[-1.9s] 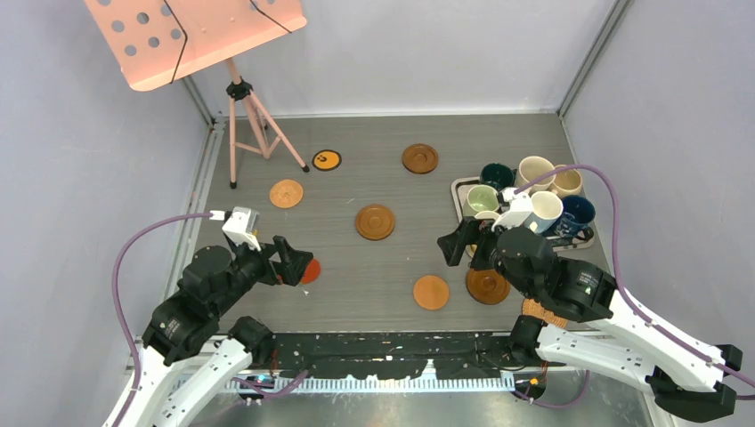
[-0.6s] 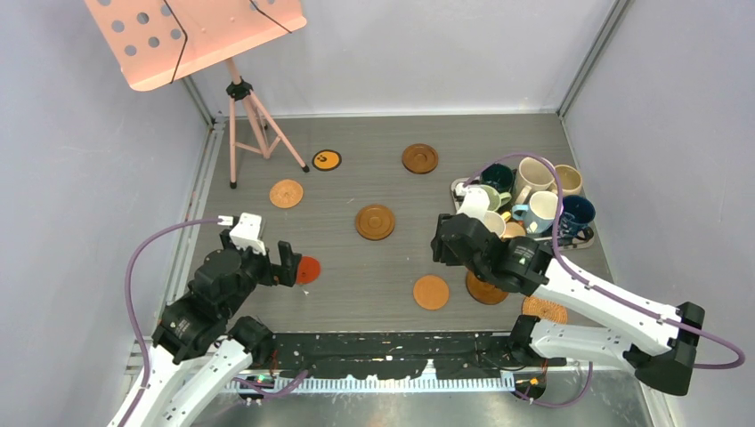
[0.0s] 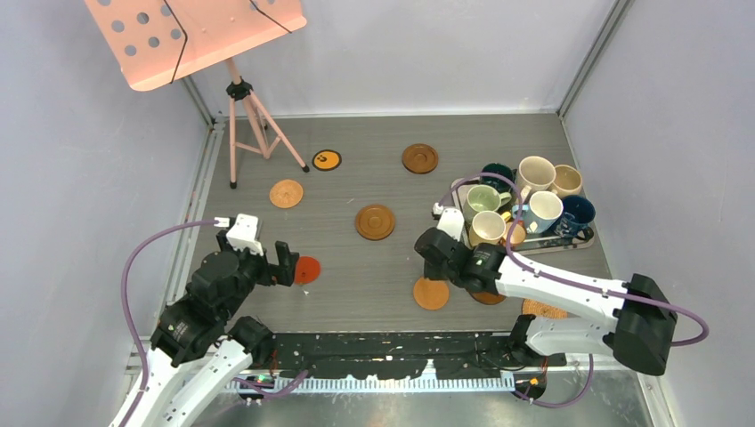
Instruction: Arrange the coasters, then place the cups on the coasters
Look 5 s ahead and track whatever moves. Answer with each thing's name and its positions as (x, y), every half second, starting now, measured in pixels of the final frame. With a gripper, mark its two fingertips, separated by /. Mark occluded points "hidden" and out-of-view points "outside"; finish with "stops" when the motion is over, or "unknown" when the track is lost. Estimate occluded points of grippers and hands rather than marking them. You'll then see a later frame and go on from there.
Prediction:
brown wooden coaster: (420, 158) (420, 158) hidden (420, 158) (420, 159) (419, 163) (417, 170) (414, 175) stops
robot's left gripper: (259, 245)/(297, 252) (258, 245)/(296, 252) (257, 245)/(294, 253) (257, 245)/(295, 253) (257, 245)/(295, 253) (257, 245)/(295, 253) (258, 246)/(295, 254) (258, 246)/(295, 254) (268, 243)/(305, 251) (306, 187)/(342, 194) (330, 147)/(360, 147)
robot's right gripper: (427, 265)/(428, 265) (397, 201)/(398, 201) (398, 157)/(398, 157) (382, 150)/(382, 151) (421, 159)/(421, 159) (421, 169)/(421, 170) (417, 179)/(418, 180) (417, 185)/(418, 186) (404, 174)/(406, 175) (407, 199)/(435, 198) (425, 212)/(452, 210)

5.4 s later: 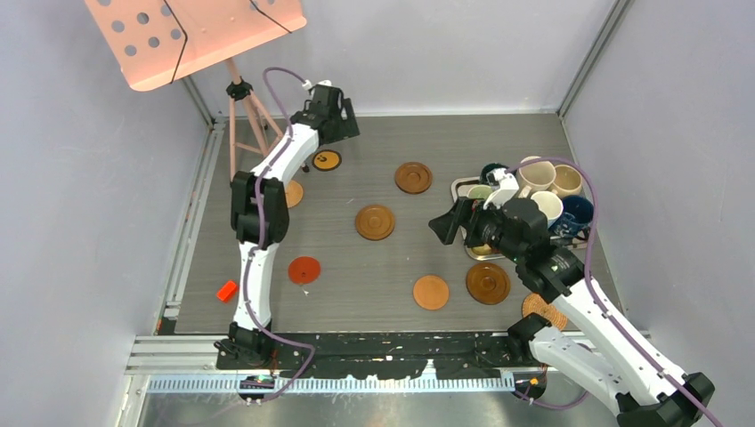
pink music stand: (197, 93) (197, 93) (197, 93) (197, 93) (197, 93) (197, 93) (197, 93) (186, 93) (175, 93) stops
robot's left gripper: (325, 138)/(352, 130) (323, 153)/(344, 137) (337, 161)/(354, 143) (363, 168)/(380, 153) (327, 148)/(339, 134) (324, 150)/(335, 135) (350, 163)/(360, 151) (342, 154)/(342, 154) (324, 147)/(325, 147) (338, 157)/(338, 157) (350, 152)/(351, 151)
robot's right gripper: (431, 222)/(459, 220) (434, 218)/(463, 216) (439, 220)/(467, 217) (445, 223)/(473, 220) (447, 222)/(475, 219) (443, 220)/(471, 218) (446, 220)/(474, 217) (451, 222)/(479, 219) (451, 222)/(479, 219) (450, 222)/(478, 219) (440, 211)/(467, 211)

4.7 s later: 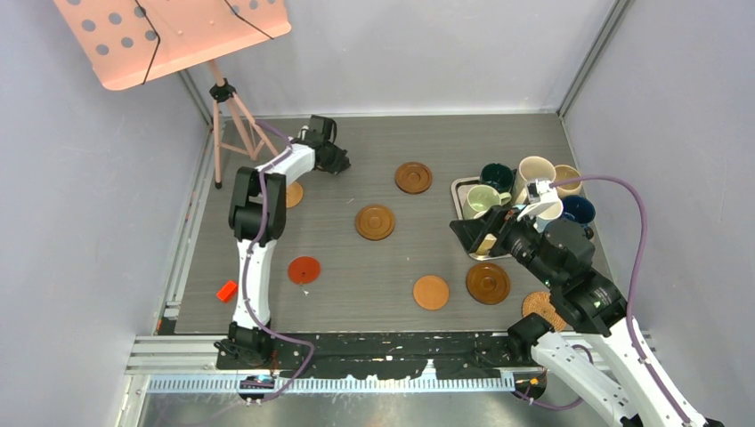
robot's left gripper: (348, 163)/(348, 162) (319, 147)/(331, 140) (267, 236)/(298, 232) (247, 256)/(282, 253) (242, 256)/(277, 252) (240, 257)/(275, 252) (247, 250)/(277, 246) (278, 171)/(292, 169) (310, 137)/(310, 137) (312, 146)/(313, 146) (315, 146)/(315, 146)
robot's right gripper: (451, 221)/(479, 218) (415, 183)/(440, 188) (351, 142)/(370, 146) (331, 141)/(348, 146) (335, 141)/(349, 150) (322, 149)/(337, 158) (323, 166)/(337, 169) (365, 141)/(379, 143) (429, 149)/(444, 148) (456, 150)/(472, 149) (460, 152)/(476, 150)

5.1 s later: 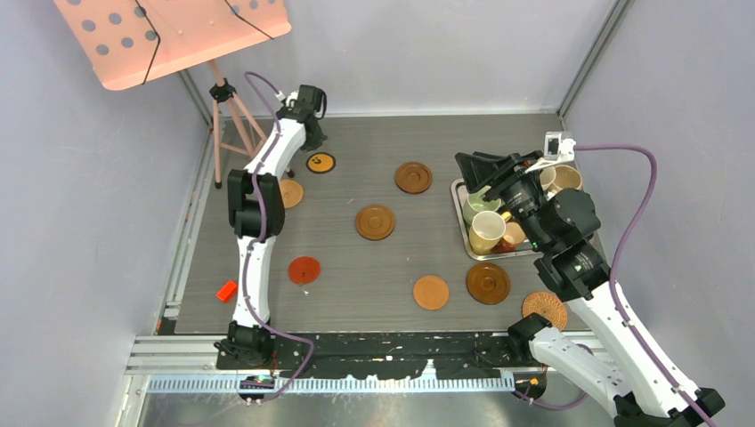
robot's left gripper: (312, 146)/(313, 146) (318, 151)/(319, 150) (326, 163)/(328, 161) (342, 177)/(342, 177) (330, 157)/(330, 156) (325, 140)/(326, 138) (329, 147)/(330, 145) (328, 153)/(329, 152) (330, 155)/(331, 154) (345, 170)/(345, 169) (318, 146)/(320, 145)
robot's right gripper: (459, 152)/(475, 151) (450, 157)/(466, 157) (459, 158)/(475, 156) (470, 162)/(486, 161) (472, 169)/(487, 167) (470, 168)/(486, 167) (470, 166)/(486, 165) (481, 168)/(497, 166) (484, 167)/(500, 165) stops

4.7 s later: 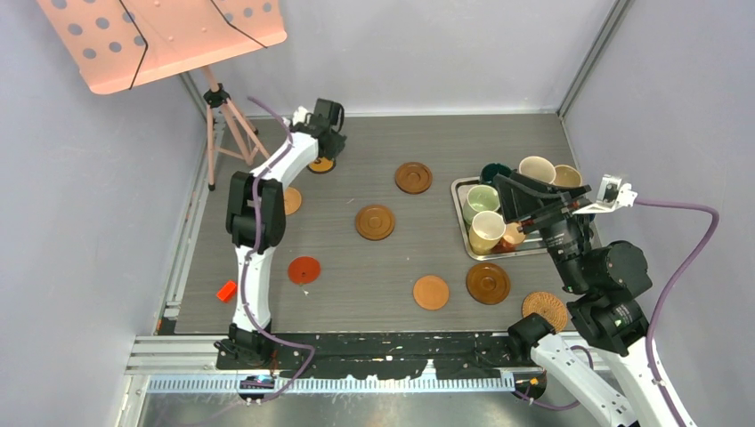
robot's left gripper: (337, 150)/(337, 149) (305, 149)/(307, 147) (320, 169)/(321, 167) (304, 190)/(307, 188) (272, 236)/(280, 233) (271, 251)/(279, 249) stops
robot's right gripper: (496, 173)/(512, 170) (465, 171)/(481, 170) (450, 163)/(465, 164) (383, 124)/(394, 126) (341, 141)/(350, 143) (327, 153)/(337, 157) (324, 142)/(338, 152) (325, 142)/(337, 153) (319, 151)/(332, 158) (312, 181)/(323, 182) (314, 165)/(327, 168)

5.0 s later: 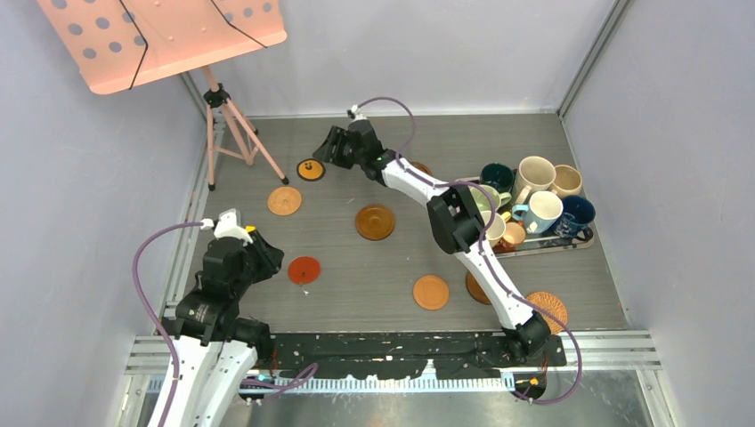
robot's left gripper: (272, 254)/(280, 251) (274, 254)/(282, 251) (272, 254)/(281, 251) (270, 213)/(279, 209) (278, 188)/(287, 184) (286, 175)/(296, 170) (295, 181)/(307, 173) (301, 183)/(313, 174) (331, 185)/(343, 176) (312, 169)/(325, 158) (295, 162)/(309, 149)
robot's right gripper: (313, 157)/(326, 160) (309, 155)/(321, 162) (304, 171)/(315, 175) (314, 177)/(323, 177) (312, 156)/(321, 157) (345, 171)/(355, 173) (367, 122)/(377, 123) (386, 129)/(396, 131) (396, 125)/(407, 127) stops

